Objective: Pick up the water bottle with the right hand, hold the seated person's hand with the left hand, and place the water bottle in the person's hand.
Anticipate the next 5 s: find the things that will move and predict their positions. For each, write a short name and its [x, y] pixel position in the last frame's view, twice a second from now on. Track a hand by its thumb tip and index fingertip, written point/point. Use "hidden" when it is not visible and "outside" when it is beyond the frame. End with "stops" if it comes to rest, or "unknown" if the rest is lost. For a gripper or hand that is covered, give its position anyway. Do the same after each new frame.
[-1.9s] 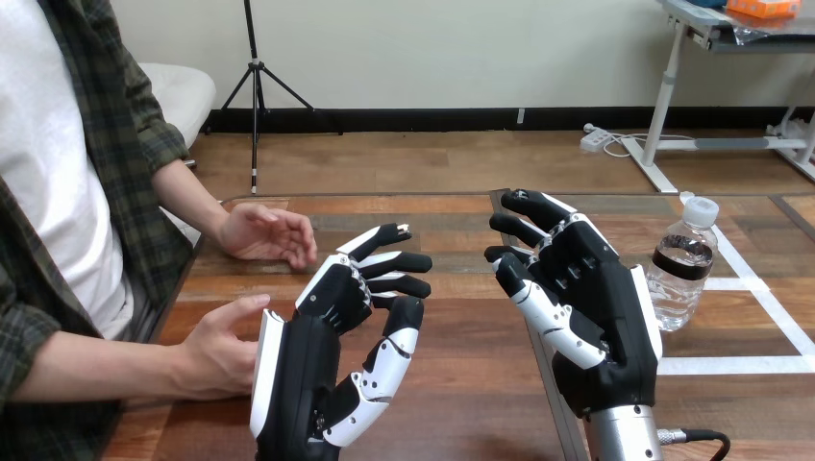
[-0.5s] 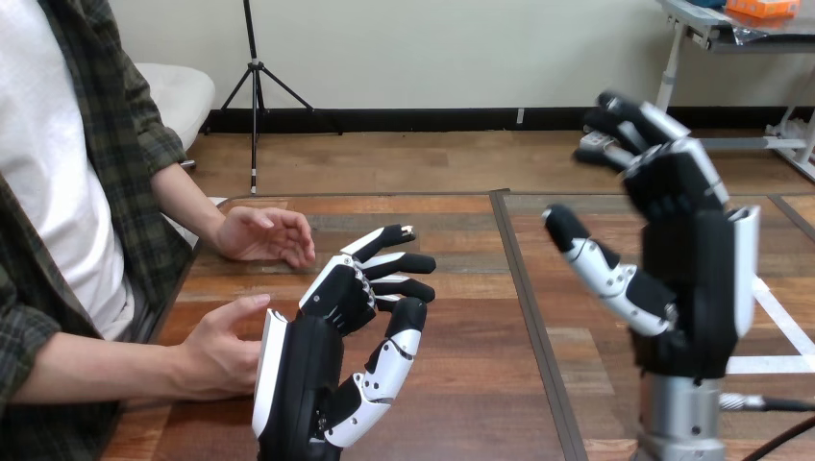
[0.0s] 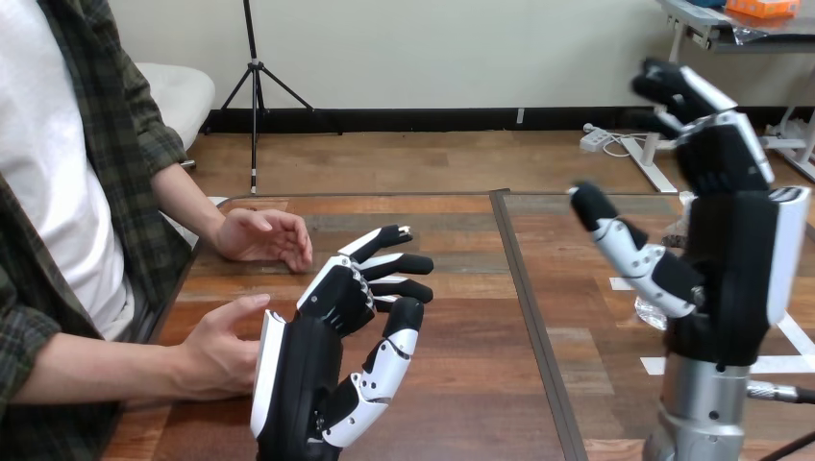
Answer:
right robot hand: [574, 188]/[643, 65] [600, 181]/[680, 67] [624, 171]/[704, 75] [635, 167]/[717, 77] [639, 167]/[717, 79] [628, 180]/[699, 93] [612, 200]/[671, 111] [602, 213]/[651, 125] [604, 216]/[648, 130] [618, 210]/[668, 127] [639, 199]/[708, 122]
human hand on the right: [270, 227]/[309, 260] [270, 225]/[308, 261] [270, 228]/[307, 262] [268, 229]/[305, 263] [266, 231]/[303, 264] [265, 232]/[301, 265] [265, 234]/[299, 267] stops

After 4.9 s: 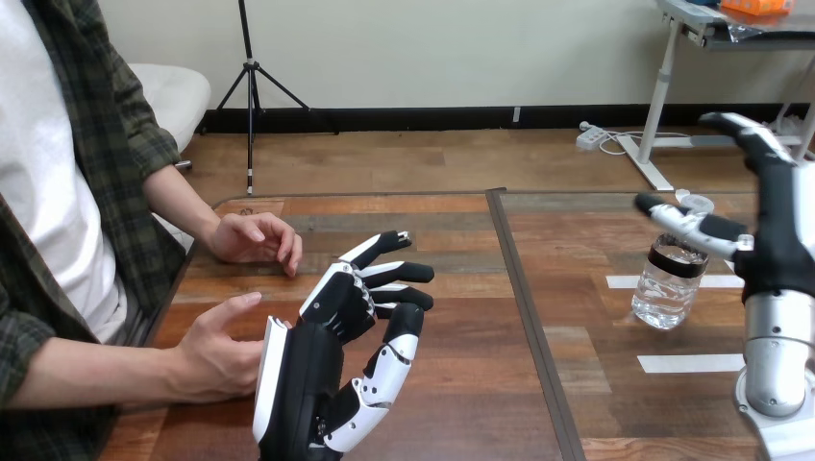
right robot hand: [637, 200]/[700, 120] [651, 195]/[737, 129] [642, 205]/[729, 145] [636, 208]/[722, 152] [632, 211]/[714, 155] [630, 216]/[709, 161] [630, 219]/[705, 167] [629, 222]/[702, 173] [637, 227]/[711, 183] [634, 234]/[707, 194] [632, 239]/[706, 199]

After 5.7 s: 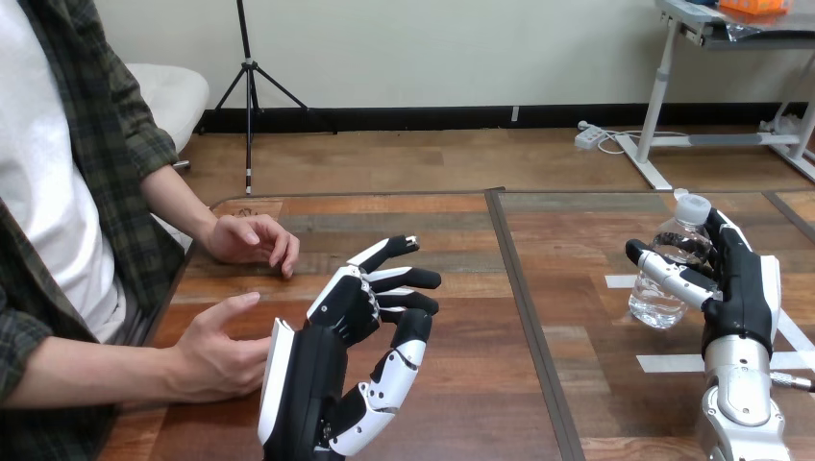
clear plastic water bottle: [671, 264] [669, 264] [667, 264] [661, 261] [659, 262] [650, 266] [645, 268] [639, 269] stops
right robot hand: [629, 245]/[705, 208] [627, 250]/[703, 214] [624, 256]/[700, 220] [619, 248]/[695, 214] [623, 247]/[690, 215] [629, 246]/[674, 222] [628, 245]/[668, 224] [621, 244]/[662, 227] stops

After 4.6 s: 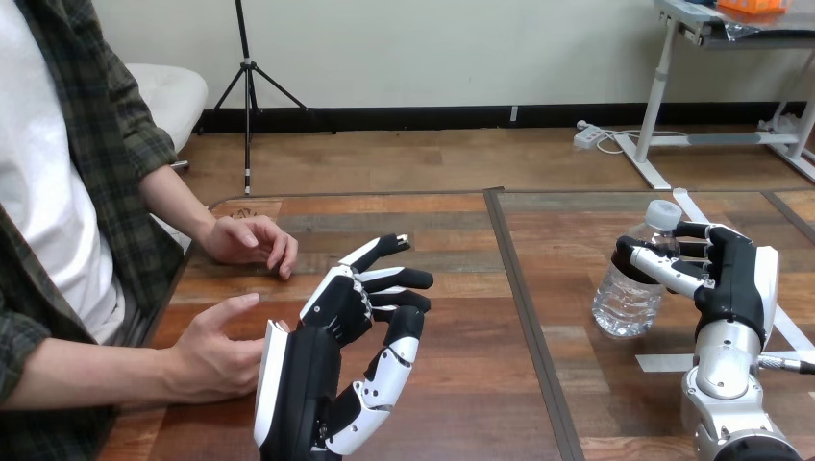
clear plastic water bottle: [638, 270] [637, 270] [636, 270] [633, 267] [632, 257] [632, 247] [629, 216] [621, 190] [601, 185] [579, 197] [559, 208]
left robot hand: [410, 308]/[409, 239] [409, 308]/[408, 239] [409, 308]/[407, 239] [409, 308]/[407, 239] [409, 308]/[407, 240] [409, 308]/[407, 241] [407, 308]/[406, 242] [405, 307]/[402, 242] [434, 339]/[413, 264] [382, 377]/[355, 266] [316, 392]/[302, 270]
right robot hand: [620, 243]/[660, 229] [619, 243]/[659, 229] [617, 243]/[658, 229] [614, 241]/[655, 227] [613, 232]/[655, 215] [611, 223]/[655, 202] [607, 196]/[653, 171] [600, 171]/[647, 140] [574, 171]/[625, 130] [559, 185]/[605, 141] [536, 197]/[583, 150]

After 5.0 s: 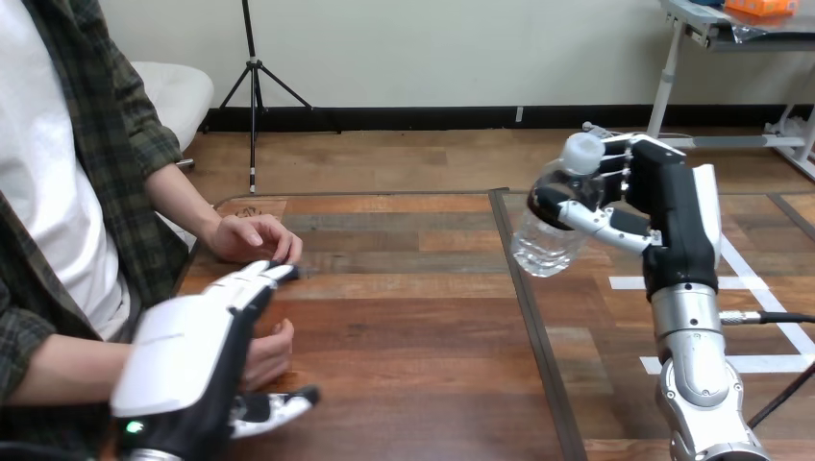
clear plastic water bottle: [559, 208] [545, 212] [534, 215] [527, 216] [521, 218] stops
left robot hand: [316, 392]/[302, 270] [268, 398]/[251, 276] [236, 406]/[219, 285] [216, 416]/[199, 295] [199, 425]/[184, 305] [197, 432]/[184, 315] [194, 432]/[184, 320] [189, 429]/[182, 324] [191, 429]/[185, 328] [190, 435]/[183, 332] [194, 438]/[186, 335]
right robot hand: [536, 197]/[583, 150] [521, 202]/[567, 155] [510, 207]/[555, 157] [503, 209]/[547, 157] [496, 211]/[540, 158] stops
human hand on the left: [265, 295]/[287, 320] [267, 296]/[289, 320] [267, 298]/[289, 321] [267, 299]/[290, 322] [266, 301]/[290, 324] [267, 303]/[290, 324] [267, 308]/[290, 326] [267, 313]/[289, 329] [272, 315]/[292, 329] [278, 310]/[294, 324] [289, 302]/[307, 316]

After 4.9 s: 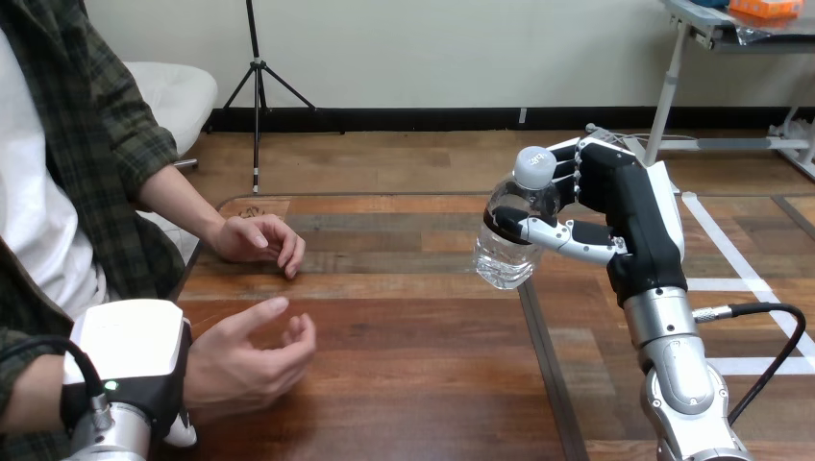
left robot hand: [194, 438]/[186, 335] [195, 438]/[189, 334] [196, 436]/[191, 330] [213, 427]/[201, 318] [245, 393]/[219, 296] [268, 363]/[233, 277] [278, 350]/[241, 272] [284, 345]/[248, 272] [293, 349]/[259, 278] [304, 356]/[272, 284] [317, 362]/[288, 290]
human hand on the left: [288, 302]/[306, 316] [294, 304]/[313, 316] [289, 290]/[307, 299] [288, 299]/[311, 307] [290, 280]/[318, 281] [289, 263]/[323, 255] [289, 258]/[326, 242] [291, 259]/[327, 238] [302, 269]/[335, 245] [317, 276]/[351, 253] [337, 283]/[381, 262]

